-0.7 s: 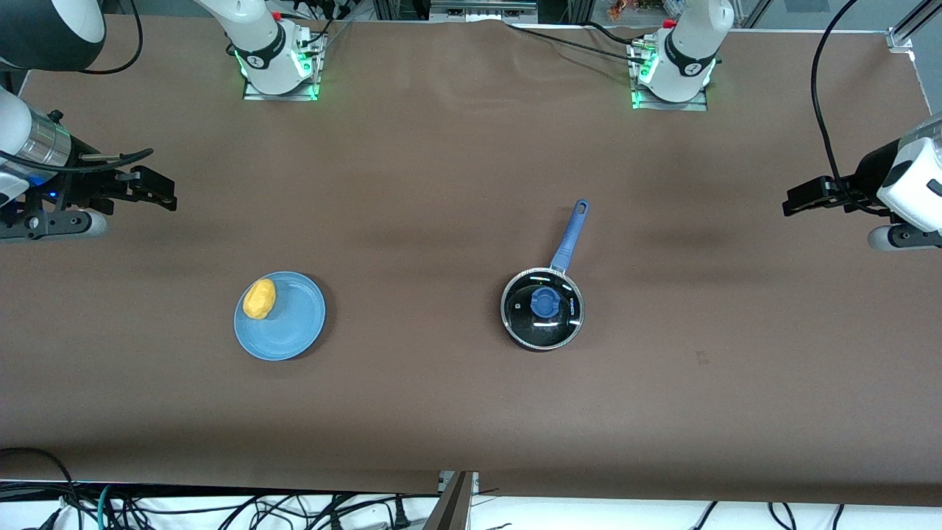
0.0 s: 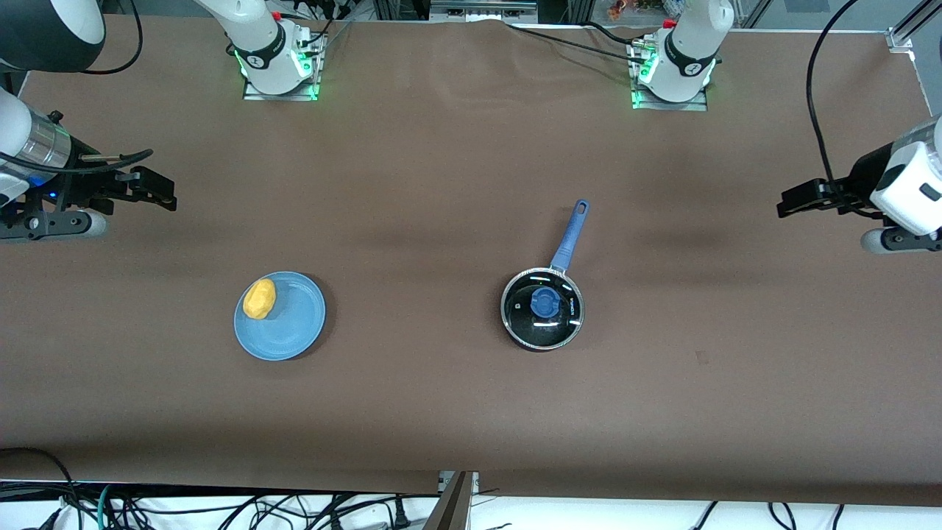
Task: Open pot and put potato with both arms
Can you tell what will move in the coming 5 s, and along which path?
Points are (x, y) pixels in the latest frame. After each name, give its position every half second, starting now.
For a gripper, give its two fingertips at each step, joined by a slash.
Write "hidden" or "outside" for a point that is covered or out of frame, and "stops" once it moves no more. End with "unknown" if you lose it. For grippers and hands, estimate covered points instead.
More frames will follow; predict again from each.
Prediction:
glass lid with blue knob: (542, 308) (542, 308) (542, 308) (542, 308) (542, 308) (542, 308) (542, 308) (548, 309) (589, 312) (669, 314) (749, 317)
robot's left gripper: (779, 212)/(834, 208) (677, 271)/(725, 264) (568, 292)/(612, 290) (533, 298)/(576, 301) (523, 300)/(565, 304) (523, 302)/(560, 307) (530, 305)/(558, 309) (532, 305)/(559, 309) (581, 311)/(611, 316) (715, 327)/(744, 339) (765, 314)/(791, 327)
robot's right gripper: (114, 209)/(171, 206) (118, 209)/(175, 205) (119, 209)/(176, 205) (121, 204)/(177, 200) (122, 203)/(177, 200) (115, 207)/(173, 204) (125, 227)/(182, 223) (136, 257)/(193, 252) (179, 282)/(228, 277) (224, 309)/(266, 306) (235, 304)/(269, 303)

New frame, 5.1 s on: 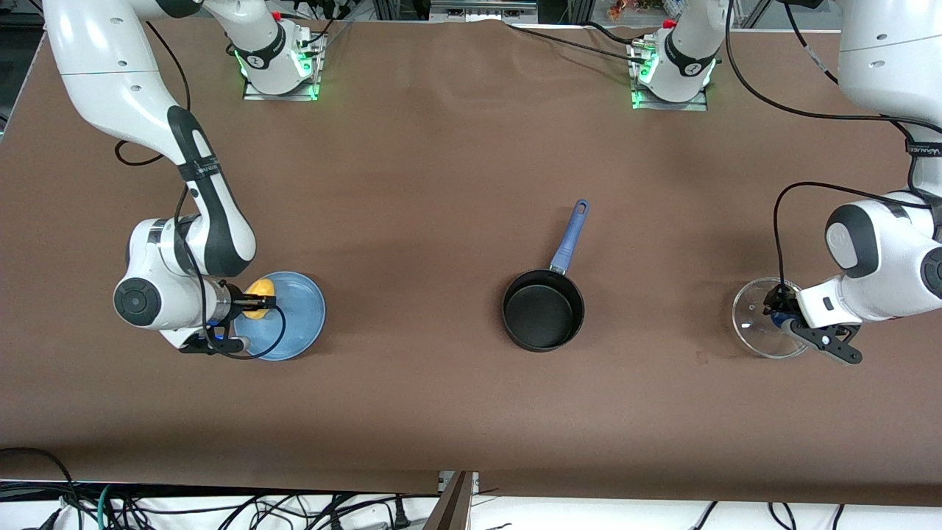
yellow potato: (259, 299) (327, 290) (395, 280) (451, 289) (504, 303) (556, 317) stops
robot's left gripper: (768, 312)/(793, 326) (776, 311)/(799, 325) (773, 309)/(797, 323) (775, 303)/(813, 323) (761, 278)/(807, 289) (758, 225)/(810, 230) (772, 195)/(828, 195) (767, 199)/(822, 198) stops
robot's right gripper: (240, 302)/(270, 302) (258, 296)/(283, 300) (362, 276)/(382, 291) (489, 273)/(500, 296) (516, 279)/(527, 314) (483, 292)/(501, 326) (356, 290)/(390, 313) (238, 255)/(286, 264) (169, 216)/(222, 219) (135, 193)/(187, 194) (115, 186)/(170, 186)

